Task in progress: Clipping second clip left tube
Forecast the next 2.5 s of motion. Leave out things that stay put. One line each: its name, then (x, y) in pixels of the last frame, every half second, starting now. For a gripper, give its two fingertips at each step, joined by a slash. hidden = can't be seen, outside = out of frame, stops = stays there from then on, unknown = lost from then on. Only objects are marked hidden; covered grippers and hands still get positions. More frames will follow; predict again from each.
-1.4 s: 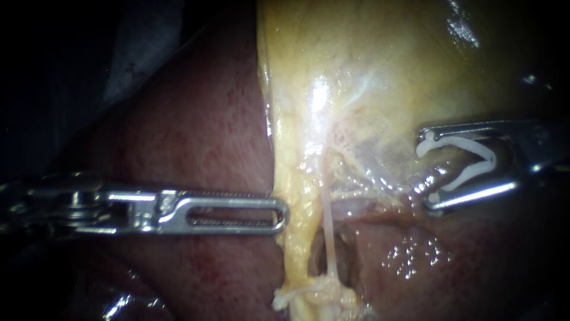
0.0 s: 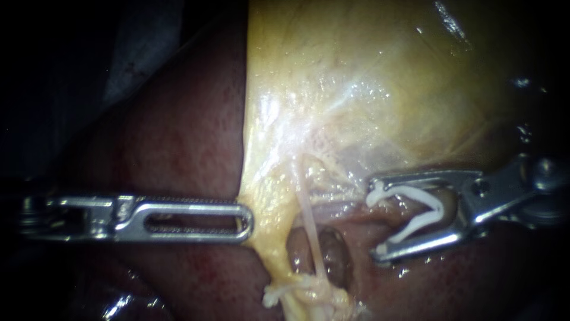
white surgical clip: (407, 215) (354, 246) (326, 264) (306, 270) (290, 271) (281, 275)
right gripper: (370, 184)/(374, 259) (321, 219)/(322, 288) (296, 241)/(297, 302) (281, 247)/(275, 305) (267, 249)/(262, 304) (253, 252)/(257, 308)

